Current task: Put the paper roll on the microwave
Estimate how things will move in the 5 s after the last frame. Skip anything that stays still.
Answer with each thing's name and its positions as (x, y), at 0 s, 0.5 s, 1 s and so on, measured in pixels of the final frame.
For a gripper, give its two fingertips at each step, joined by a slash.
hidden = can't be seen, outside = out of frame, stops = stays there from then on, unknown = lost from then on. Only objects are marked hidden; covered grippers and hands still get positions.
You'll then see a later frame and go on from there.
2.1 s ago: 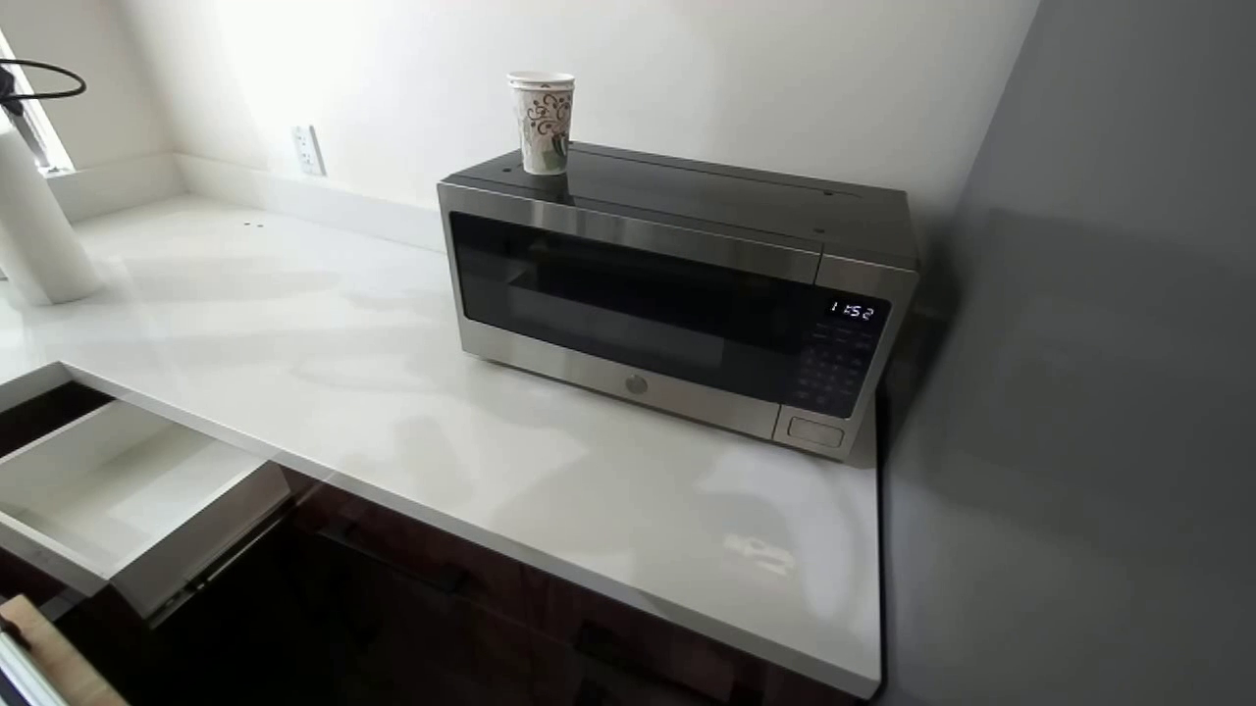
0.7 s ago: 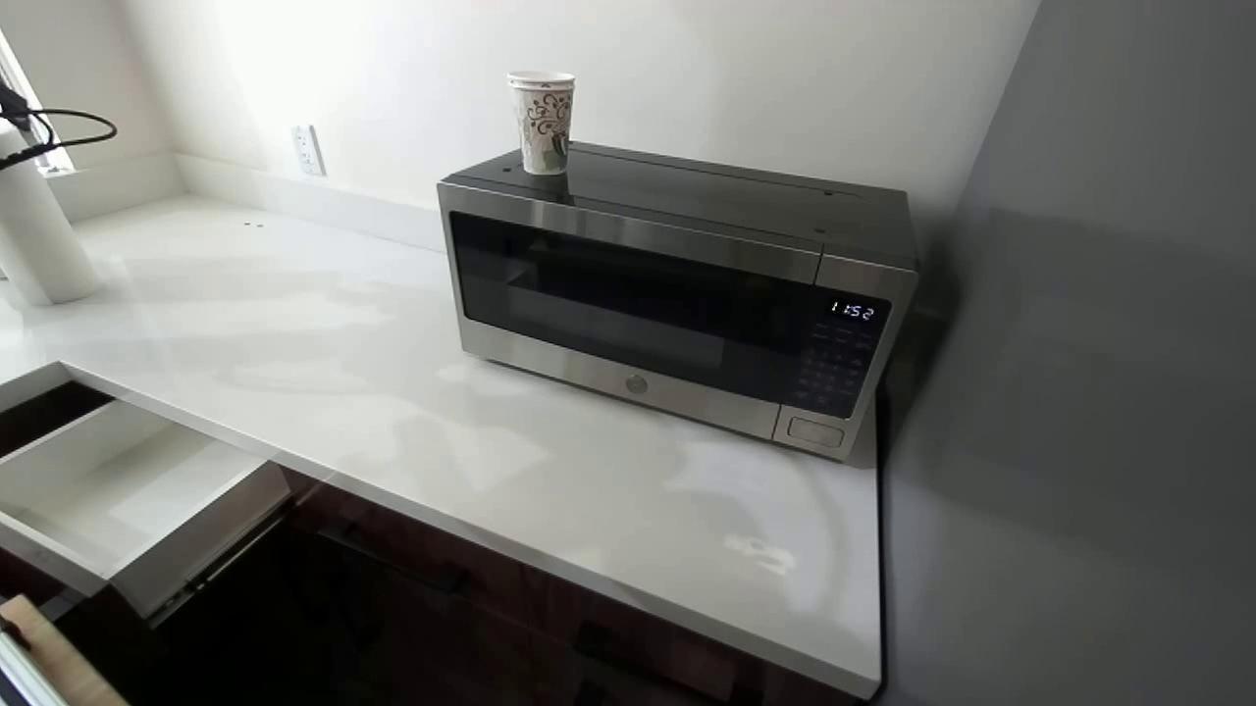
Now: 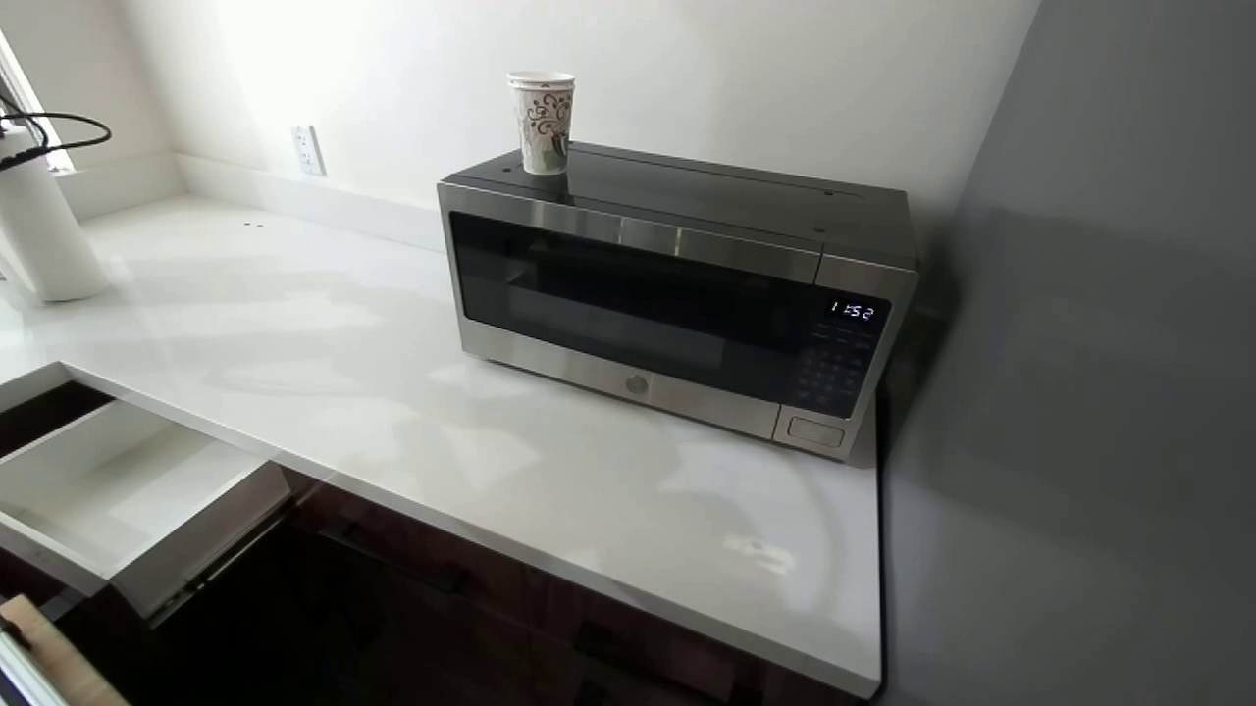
white paper towel roll: (37, 218) (34, 220) (41, 221) (50, 222) (52, 227) (53, 229) (53, 229) (51, 231) (48, 227) (67, 187) (99, 122)
black two-finger gripper: outside outside outside outside outside outside (59, 137)/(0, 157) (52, 150)/(0, 163) (33, 156)/(0, 163) (32, 115)/(7, 122) (45, 45)/(19, 53)

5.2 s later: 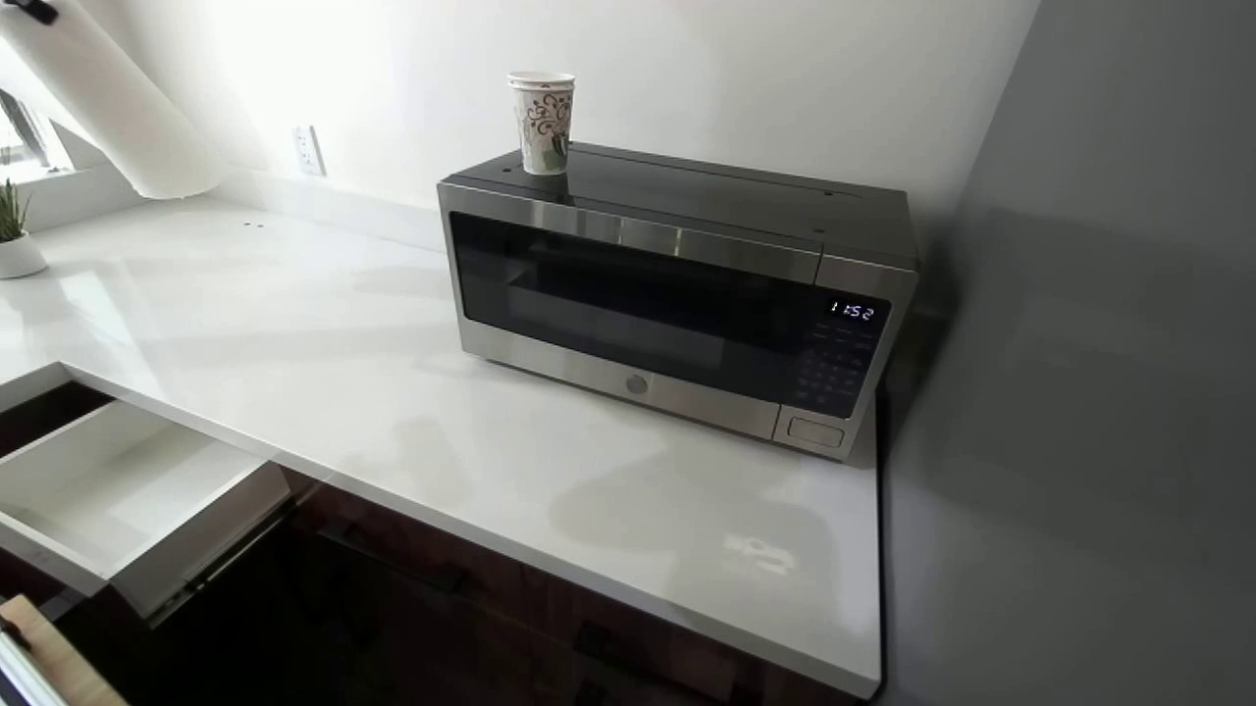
white paper towel roll: (112, 96) (135, 77) (249, 25) (286, 13) (360, 5) (459, 6) (495, 13) (530, 19) (583, 29) (642, 39) (671, 39)
black two-finger gripper: (51, 18)/(23, 25) (67, 2)/(41, 4) outside outside outside outside outside outside outside outside outside

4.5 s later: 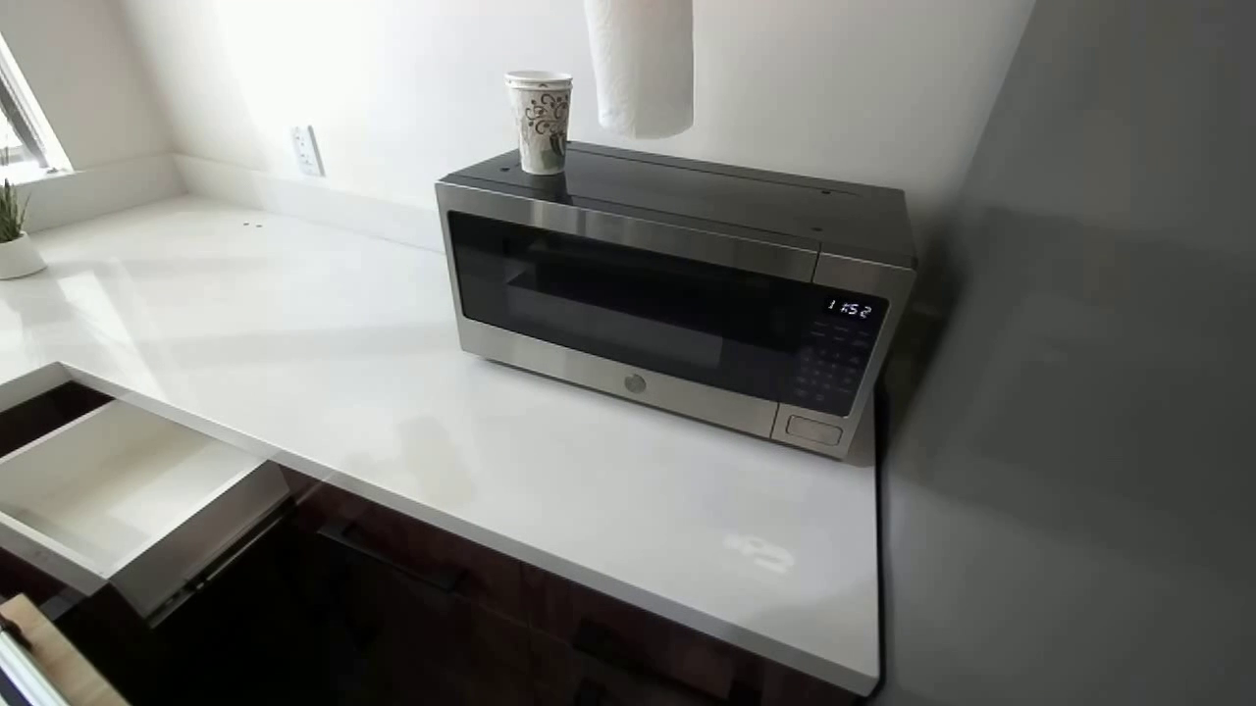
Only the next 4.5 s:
white paper towel roll: (640, 39) (669, 39) (676, 68) (674, 81) stops

